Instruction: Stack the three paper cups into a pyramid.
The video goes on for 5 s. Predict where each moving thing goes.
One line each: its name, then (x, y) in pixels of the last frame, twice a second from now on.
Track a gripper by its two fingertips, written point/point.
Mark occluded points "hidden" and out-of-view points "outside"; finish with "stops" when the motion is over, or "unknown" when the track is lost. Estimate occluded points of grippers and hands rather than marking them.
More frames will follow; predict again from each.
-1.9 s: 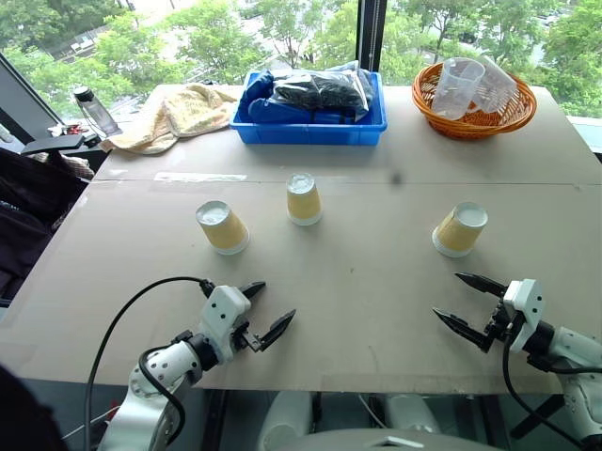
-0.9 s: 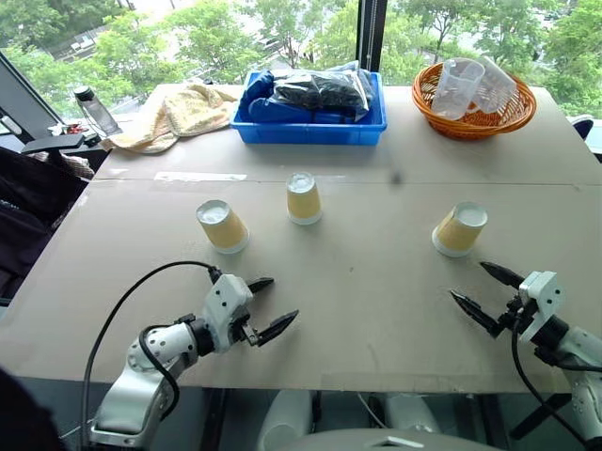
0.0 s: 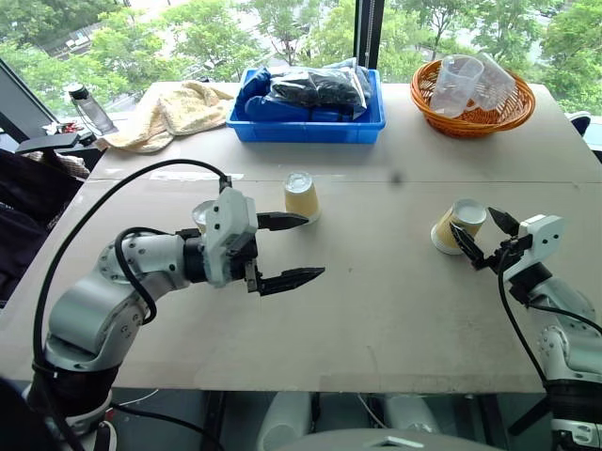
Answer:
yellow paper cup: (459, 228) (459, 228) (423, 237) (419, 260) (420, 265) stops
yellow paper cup: (303, 198) (303, 198) (303, 198) (303, 198) (303, 198) (303, 198) (303, 198) (309, 198) (356, 260) (367, 269) (366, 264)
left gripper: (309, 220)/(325, 269) (309, 225)/(326, 274) (299, 225)/(316, 274) (295, 228)/(311, 277) (286, 210)/(310, 248) (282, 190)/(317, 201) (284, 179)/(322, 183) (293, 180)/(324, 184) (355, 232)/(375, 260) (371, 240)/(388, 272) (373, 224)/(391, 267)
right gripper: (487, 207)/(450, 222) (479, 206)/(446, 217) (441, 214)/(413, 233) (436, 234)/(409, 257) (449, 227)/(426, 264) (449, 206)/(425, 245) (450, 202)/(424, 240) (450, 206)/(424, 243) (473, 232)/(454, 274) (483, 246)/(465, 292) (484, 244)/(467, 290)

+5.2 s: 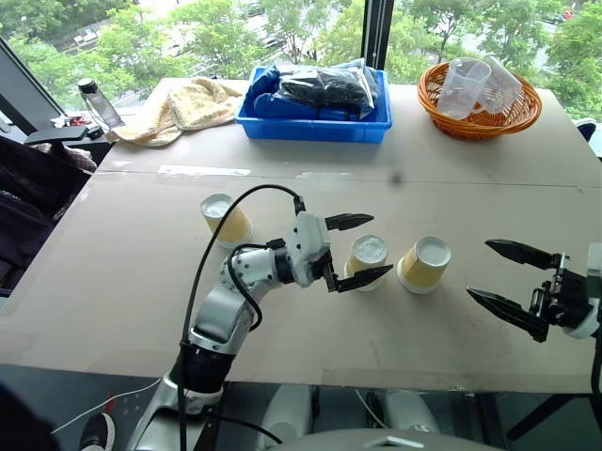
left gripper: (373, 217)/(393, 266) (364, 226)/(381, 273) (355, 238)/(370, 283) (359, 235)/(376, 274) (366, 239)/(381, 263) (370, 239)/(387, 270) (348, 229)/(370, 267) (230, 177)/(272, 200) (187, 188)/(232, 201) (199, 195)/(239, 205) (213, 198)/(248, 204)
right gripper: (484, 241)/(467, 288) (482, 243)/(465, 289) (479, 248)/(464, 292) (481, 250)/(463, 295) (479, 244)/(461, 288) (477, 242)/(458, 286) (473, 237)/(454, 282) (459, 217)/(444, 266) (449, 209)/(436, 258) (448, 212)/(435, 260) (448, 215)/(435, 262)

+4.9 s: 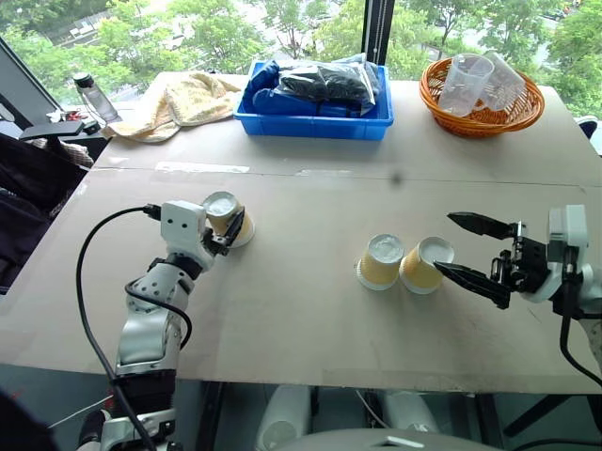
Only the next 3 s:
yellow paper cup: (229, 220) (245, 201) (395, 204) (413, 222) (418, 232) stops
left gripper: (209, 201)/(245, 208) (229, 188)/(264, 192) (395, 170)/(414, 210) (415, 189)/(431, 233) (437, 196)/(440, 249) (375, 189)/(390, 234) (288, 223)/(313, 249)
right gripper: (447, 215)/(434, 262) (453, 213)/(438, 260) (476, 230)/(457, 275) (485, 236)/(459, 281) (487, 236)/(461, 279) (489, 245)/(463, 285) (491, 265)/(468, 299)

